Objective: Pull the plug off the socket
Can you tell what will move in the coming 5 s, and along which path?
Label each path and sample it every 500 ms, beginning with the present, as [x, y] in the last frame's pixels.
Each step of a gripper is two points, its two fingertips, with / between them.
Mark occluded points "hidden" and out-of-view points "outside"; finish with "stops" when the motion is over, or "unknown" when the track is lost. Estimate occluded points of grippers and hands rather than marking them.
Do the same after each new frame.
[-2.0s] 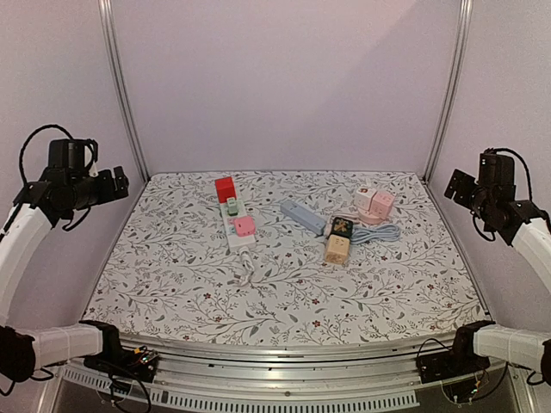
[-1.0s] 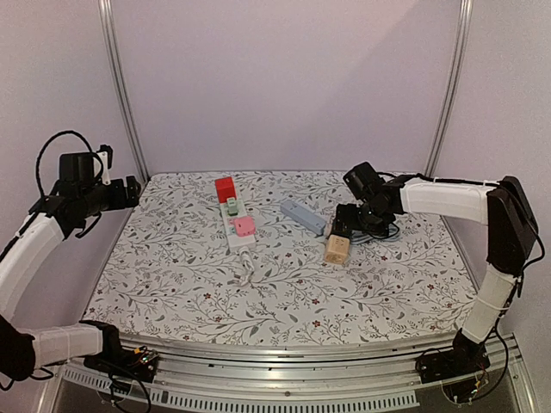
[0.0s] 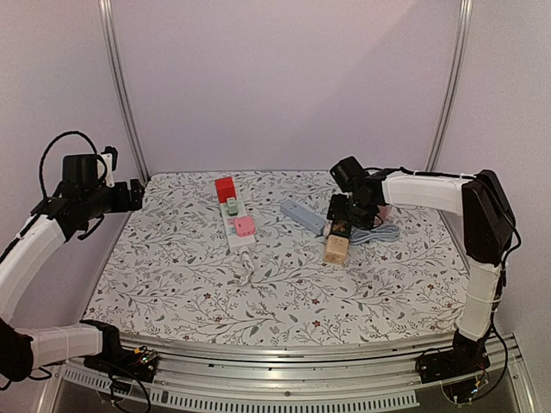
beige cube socket: [337, 250] [337, 250] [335, 250] [331, 260] [321, 279] [308, 292] [294, 292] [286, 281] [287, 280] [288, 277] [288, 275]
dark green patterned cube plug: [341, 228] [341, 228] [340, 229] [334, 238] [322, 255] [309, 267] [298, 266] [294, 256] [294, 255] [295, 252] [296, 250]
light blue power strip: [303, 216] [303, 216] [301, 216] [296, 216] [289, 219] [285, 224] [281, 225] stops
light blue coiled cable: [375, 234] [375, 234] [372, 233] [364, 237] [352, 248] [345, 258] [336, 264] [331, 263] stops
white cube adapter: hidden hidden hidden hidden [329, 213] [317, 222] [310, 225] stops
robot's left gripper: [112, 193]/[143, 191] [114, 194]/[146, 192] [116, 194]/[148, 193] [127, 197]/[158, 197] [195, 251]/[222, 247] [223, 271]/[248, 261] [248, 279]/[274, 271] [260, 277]/[286, 269] [267, 274]/[294, 268] [270, 278]/[295, 274] [276, 277]/[294, 274]
robot's right gripper: [333, 216]/[358, 222] [332, 220]/[354, 227] [330, 222]/[348, 227] [324, 229]/[341, 233] [303, 254]/[320, 257] [291, 274]/[309, 276] [284, 253]/[302, 260] [281, 246]/[299, 254] [281, 244]/[300, 253] [282, 242]/[300, 251] [283, 239]/[301, 249]

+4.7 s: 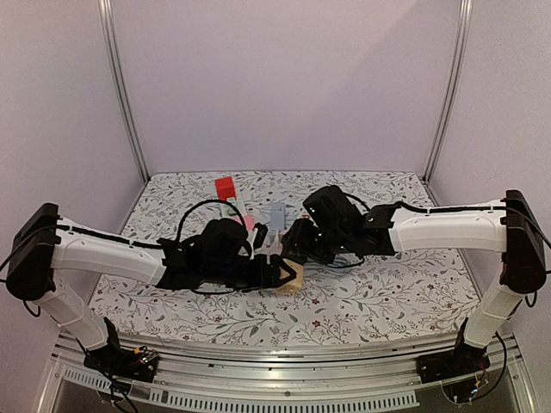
beige cube socket: [288, 276] [288, 274] [288, 275] [289, 275] [290, 275] [291, 276] [291, 275] [280, 277] [267, 278] [258, 279] [257, 281]
dark green patterned cube plug: [296, 251] [296, 250] [296, 250] [297, 251] [298, 251] [300, 252] [300, 252] [295, 257] [290, 265] [286, 272] [285, 274]
light blue power strip: [277, 223] [277, 223] [277, 223] [278, 223] [278, 223] [279, 223] [279, 223] [279, 225] [280, 232] [282, 240] [282, 241]
light blue coiled cable: [331, 262] [331, 262] [331, 262] [331, 262] [331, 262] [331, 262] [331, 262] [326, 272] [318, 290] [313, 306] [313, 306]
white cube adapter: [311, 221] [311, 221] [311, 221] [311, 221] [311, 221] [311, 221] [312, 220] [311, 222] [310, 226] [310, 230] [309, 232]
robot's left gripper: [272, 279]/[294, 274] [276, 278]/[294, 274] [276, 277]/[293, 275] [277, 277]/[295, 277] [277, 276]/[295, 274] [278, 279]/[295, 276] [278, 274]/[294, 277] [274, 273]/[291, 274] [255, 268]/[270, 267] [250, 272]/[264, 270] [248, 274]/[262, 272]
robot's right gripper: [283, 241]/[301, 250] [283, 239]/[302, 249] [284, 239]/[302, 248] [286, 238]/[304, 248] [285, 239]/[303, 248] [288, 243]/[306, 252] [290, 236]/[308, 246] [290, 237]/[308, 248] [292, 226]/[320, 240] [291, 265]/[319, 262] [283, 285]/[308, 278]

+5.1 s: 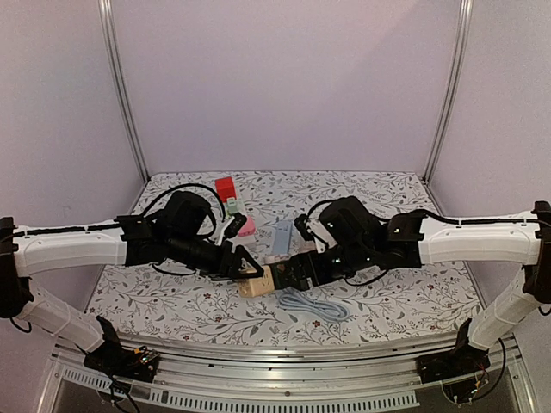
beige cube socket: [257, 281] [257, 281] [255, 280] [256, 276] [257, 274] [257, 273] [256, 274] [254, 273] [249, 271] [246, 276] [245, 276]
dark green patterned cube plug: [285, 274] [285, 274] [283, 274] [285, 271] [286, 270] [286, 269] [284, 271] [283, 272] [276, 271] [273, 277] [272, 276]
light blue coiled cable: [313, 306] [313, 306] [313, 308] [316, 313] [316, 313] [316, 313] [314, 313] [312, 313] [301, 316] [299, 319] [298, 320]
robot's left gripper: [248, 274]/[261, 272] [249, 274]/[262, 272] [248, 273]/[261, 271] [241, 276]/[264, 271] [242, 282]/[264, 274] [251, 278]/[264, 273] [249, 279]/[263, 274] [248, 278]/[262, 274] [240, 273]/[253, 272] [236, 278]/[249, 279] [237, 279]/[250, 280]
robot's right gripper: [281, 282]/[306, 276] [275, 283]/[296, 277] [275, 281]/[291, 277] [276, 275]/[293, 275] [277, 273]/[294, 273] [277, 273]/[295, 273] [276, 278]/[293, 274] [280, 282]/[291, 280] [284, 276]/[307, 272] [276, 263]/[300, 266] [266, 264]/[289, 269]

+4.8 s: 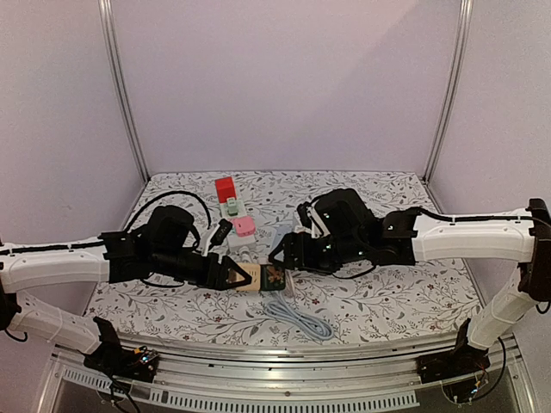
robot's right gripper: [269, 260]/[294, 265] [263, 273]/[287, 276] [264, 296]/[290, 291] [256, 294]/[281, 287] [258, 291]/[279, 285] [258, 290]/[277, 284] [258, 290]/[277, 283] [261, 291]/[278, 284] [263, 289]/[279, 286] [270, 289]/[283, 284] [266, 269]/[292, 264]

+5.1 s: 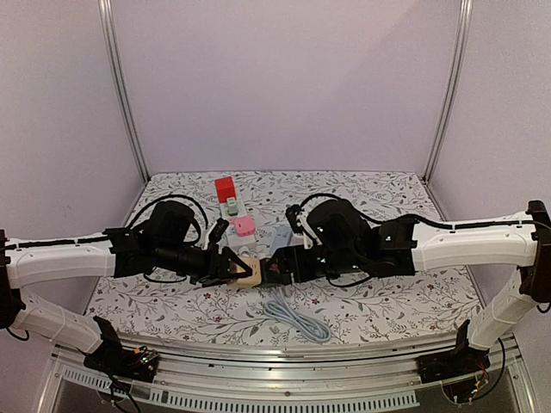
robot's right gripper: [266, 268]/[292, 264] [262, 267]/[287, 269] [260, 268]/[279, 270] [261, 270]/[279, 270] [267, 267]/[284, 266] [271, 263]/[285, 263] [283, 260]/[303, 258] [279, 262]/[310, 260] [270, 279]/[301, 269] [265, 288]/[290, 280] [264, 286]/[283, 280]

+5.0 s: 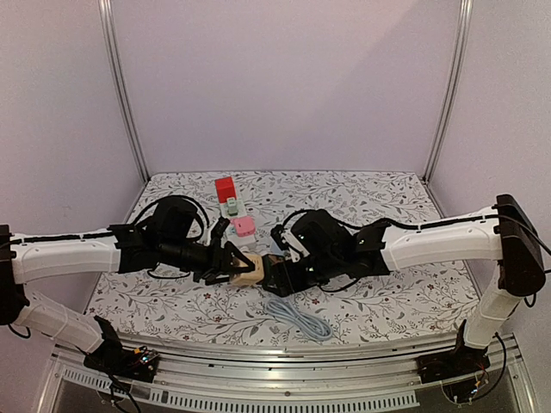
beige cube socket: [247, 269] [245, 269] [245, 268] [245, 268] [245, 266] [246, 264] [247, 263] [249, 262] [251, 260] [251, 259] [255, 254]
dark green patterned cube plug: [275, 268] [272, 268] [272, 268] [273, 268] [273, 267] [274, 265] [274, 264] [276, 262] [278, 260] [279, 260] [283, 255]
light blue coiled cable: [299, 319] [297, 318] [296, 318] [296, 318] [296, 316] [297, 314] [296, 313] [298, 311] [301, 309] [299, 310] [303, 305]
robot's left gripper: [241, 275]/[253, 267] [238, 274]/[251, 268] [238, 274]/[250, 268] [239, 273]/[251, 268] [239, 272]/[252, 268] [240, 270]/[253, 266] [240, 268]/[253, 264] [242, 268]/[255, 264] [245, 265]/[257, 261] [245, 265]/[258, 261] [249, 260]/[261, 255]
robot's right gripper: [264, 286]/[283, 281] [263, 288]/[279, 284] [260, 288]/[278, 285] [260, 284]/[281, 281] [262, 283]/[279, 280] [264, 280]/[281, 274] [263, 278]/[281, 277] [268, 278]/[285, 272] [268, 274]/[287, 271] [268, 275]/[286, 275] [276, 271]/[293, 265]

